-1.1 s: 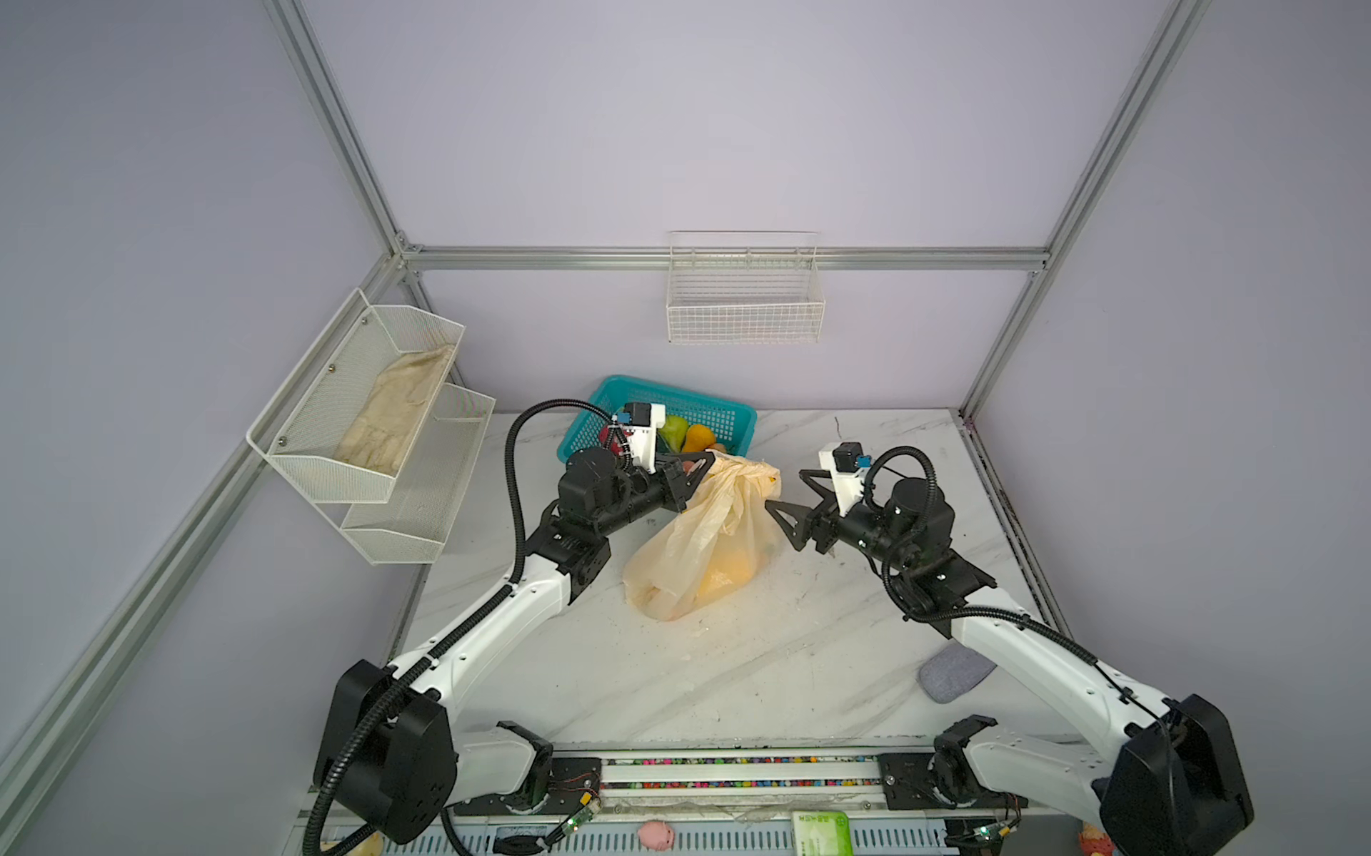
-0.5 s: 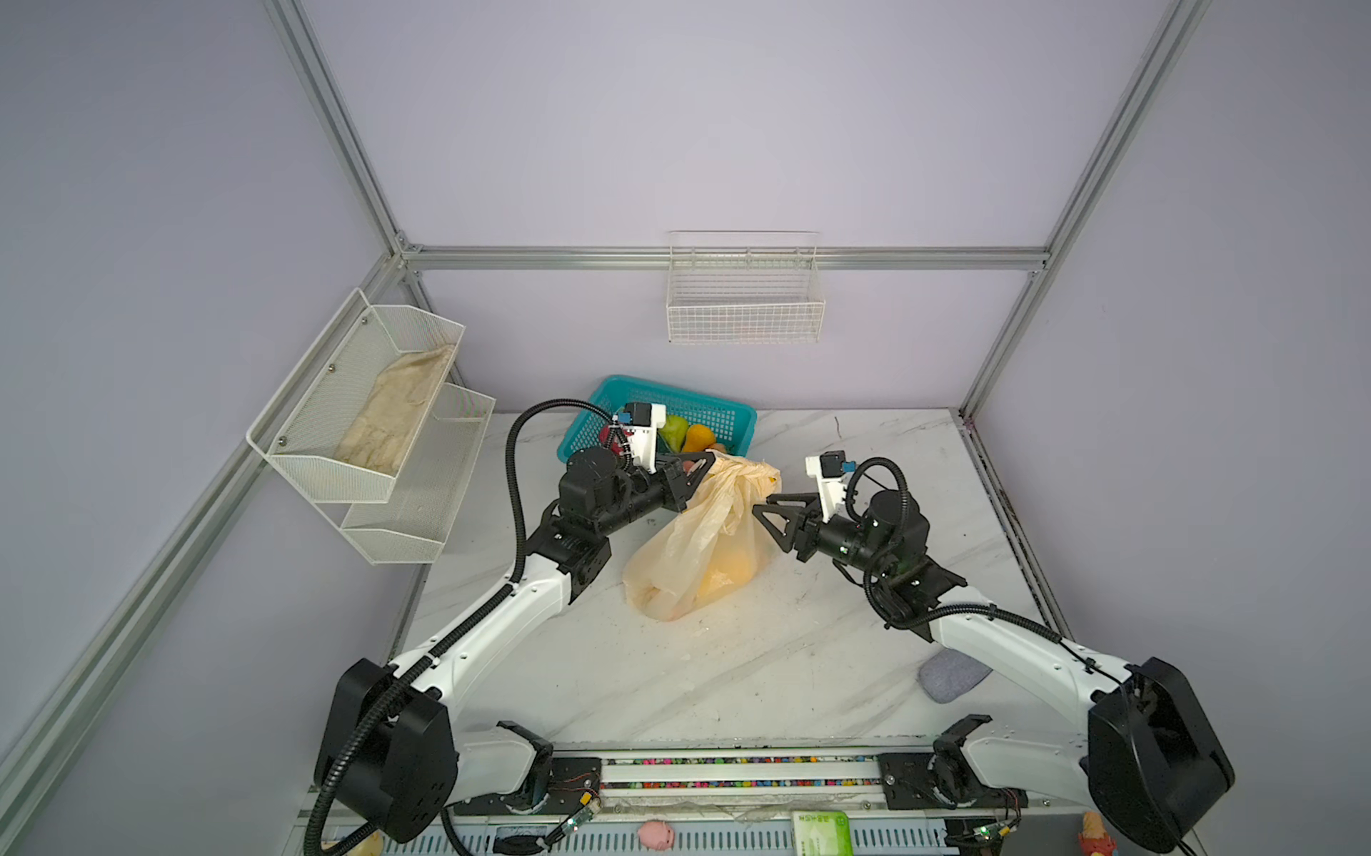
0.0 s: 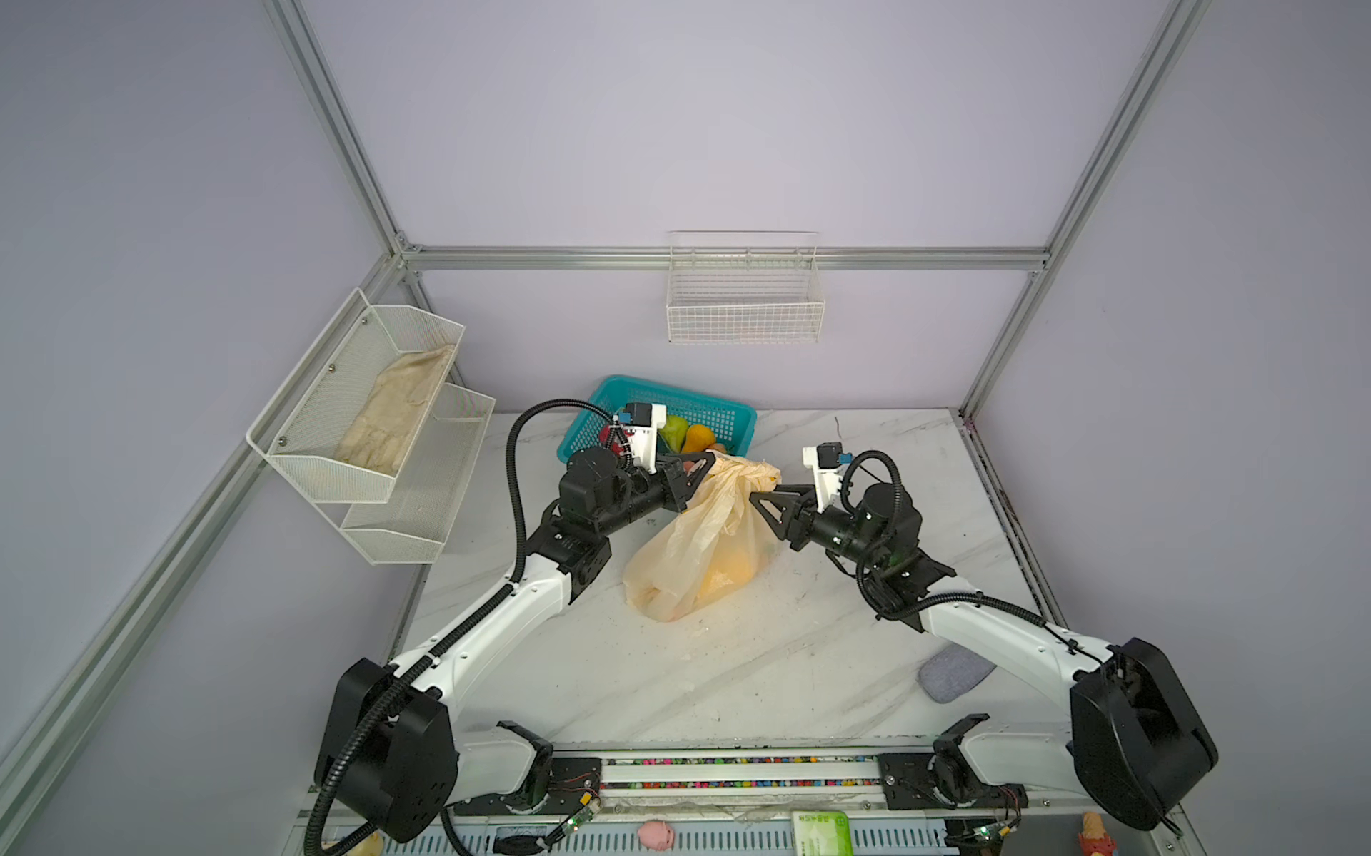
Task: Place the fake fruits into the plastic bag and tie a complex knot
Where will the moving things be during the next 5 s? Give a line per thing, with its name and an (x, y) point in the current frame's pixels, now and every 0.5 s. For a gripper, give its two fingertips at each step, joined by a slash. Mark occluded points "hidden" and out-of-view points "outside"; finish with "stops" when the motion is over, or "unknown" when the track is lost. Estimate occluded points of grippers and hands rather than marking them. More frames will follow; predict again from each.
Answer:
robot's left gripper: (713, 457)/(714, 457) (713, 457)/(714, 458) (705, 456)/(705, 456) (685, 462)/(686, 462) (644, 468)/(645, 468) (629, 497)/(630, 497) (618, 512)/(619, 511) (615, 528)/(616, 528) (603, 529)/(618, 523) (539, 522)/(589, 507) (512, 537)/(568, 529)
robot's right gripper: (752, 496)/(762, 490) (759, 486)/(760, 485) (782, 498)/(782, 497) (784, 516)/(785, 516) (804, 514)/(805, 514) (810, 528)/(811, 528) (812, 530)/(813, 530) (816, 541)/(816, 541) (817, 537)/(824, 538) (858, 470)/(903, 473) (866, 509)/(918, 514)

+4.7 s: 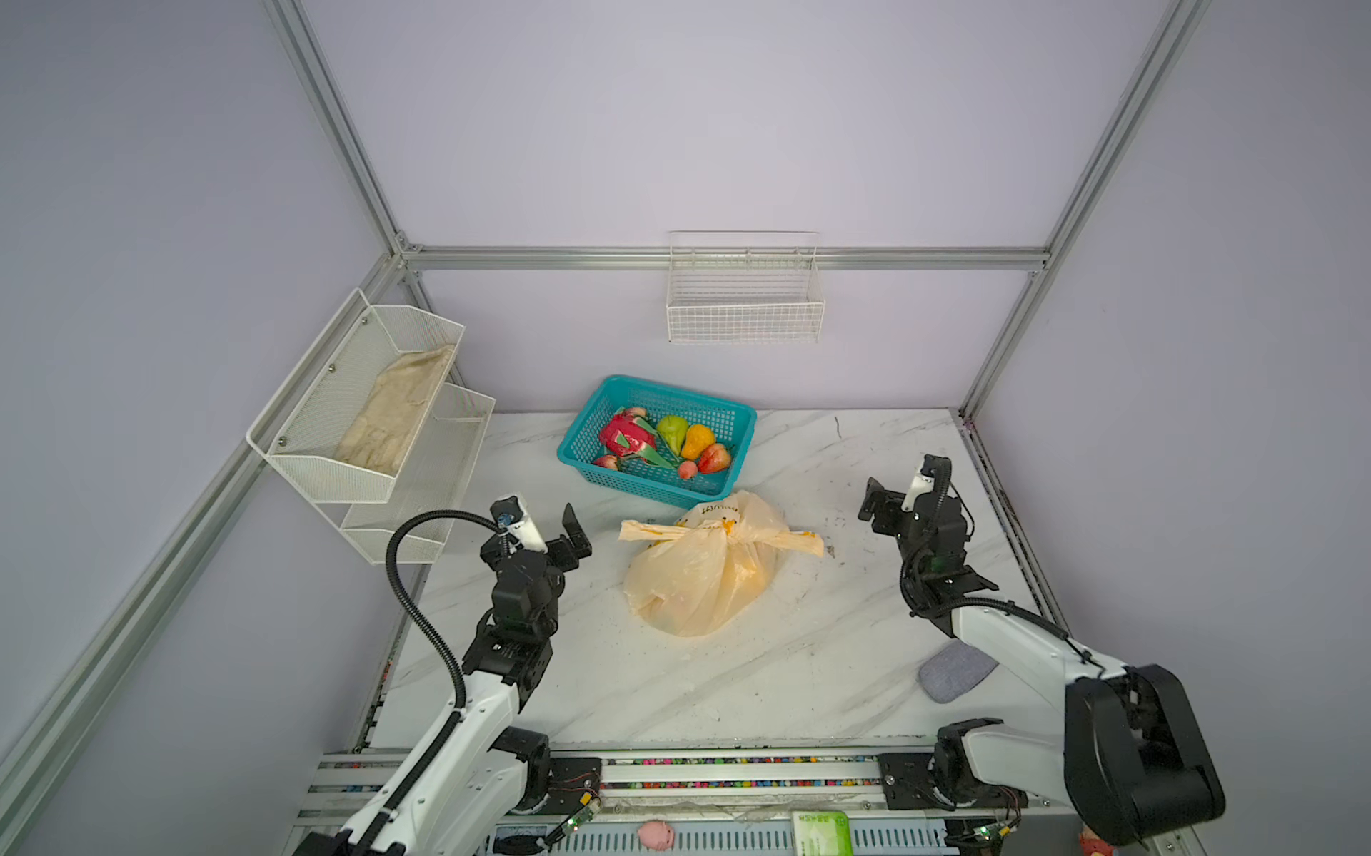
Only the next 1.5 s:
robot's left gripper: (511, 522)/(570, 507) (516, 537)/(569, 532) (528, 539)/(580, 537) (528, 539)/(580, 537)

